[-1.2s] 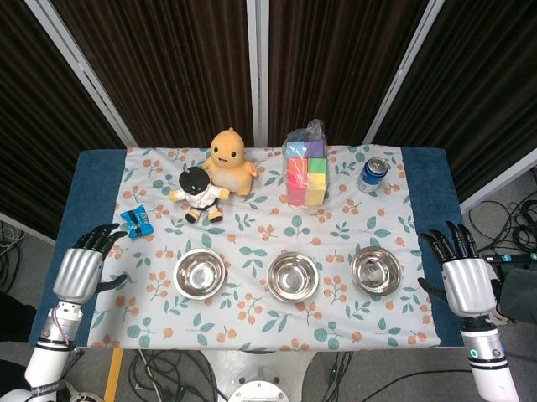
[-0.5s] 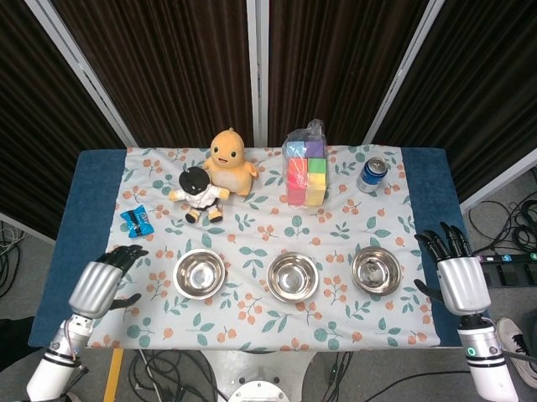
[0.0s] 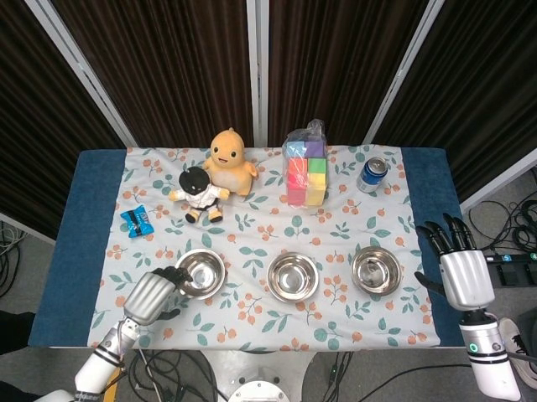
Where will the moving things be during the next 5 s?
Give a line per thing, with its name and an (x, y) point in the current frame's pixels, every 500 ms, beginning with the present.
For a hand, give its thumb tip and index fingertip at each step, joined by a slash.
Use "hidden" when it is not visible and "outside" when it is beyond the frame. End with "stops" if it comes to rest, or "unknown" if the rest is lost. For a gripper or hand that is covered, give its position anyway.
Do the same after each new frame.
steel bowl: (200, 274) (200, 274) (200, 274) (206, 274) (225, 271) (257, 269) (288, 275) stops
left robot hand: (180, 311)/(192, 280) (188, 313)/(203, 286) (197, 305)/(215, 285) (203, 299)/(217, 284) (218, 293)/(231, 279) (250, 290)/(265, 276) (279, 294)/(291, 280) (236, 281)/(250, 259) (162, 264)/(170, 232) (138, 265)/(140, 231) (135, 266)/(139, 231)
right robot hand: (415, 273)/(417, 227) (417, 272)/(420, 226) (420, 271)/(424, 225) (423, 271)/(426, 226) (426, 268)/(432, 222) (435, 262)/(446, 214) (445, 259)/(462, 211) (434, 268)/(443, 223) (404, 290)/(400, 252) (382, 298)/(374, 268) (374, 293)/(364, 269)

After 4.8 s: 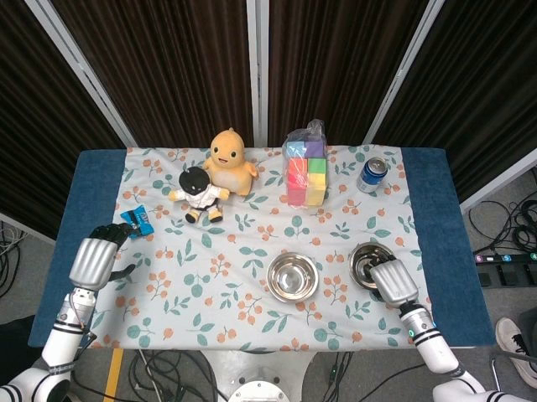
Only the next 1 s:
steel bowl: (373, 266) (373, 266) (335, 264)
left robot hand: (134, 265)/(138, 230) (137, 266)/(140, 231) (127, 260)/(127, 226)
right robot hand: (375, 292)/(365, 269) (373, 294)/(362, 269) (338, 291)/(321, 263)

